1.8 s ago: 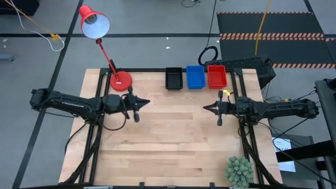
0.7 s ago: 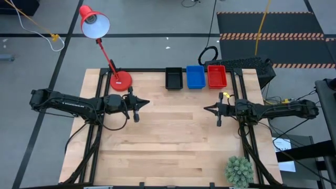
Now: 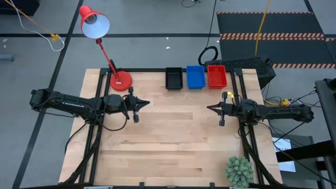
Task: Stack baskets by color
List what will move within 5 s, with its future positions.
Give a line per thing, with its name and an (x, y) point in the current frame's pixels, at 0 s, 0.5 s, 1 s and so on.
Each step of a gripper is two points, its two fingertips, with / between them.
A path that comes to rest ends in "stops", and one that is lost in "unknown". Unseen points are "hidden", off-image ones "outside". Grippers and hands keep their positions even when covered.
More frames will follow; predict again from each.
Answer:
robot's left gripper: (150, 102)/(150, 103) (150, 103)/(150, 103) (149, 102)/(149, 103) (140, 104)/(140, 104) (136, 106)/(136, 107) (136, 110)/(136, 110) (130, 108)/(130, 108) (131, 109)/(131, 109) stops

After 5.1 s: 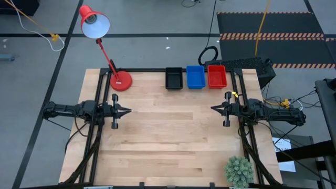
robot's right gripper: (211, 108)/(211, 108) (211, 108)/(211, 108) (211, 114)/(211, 114) stops

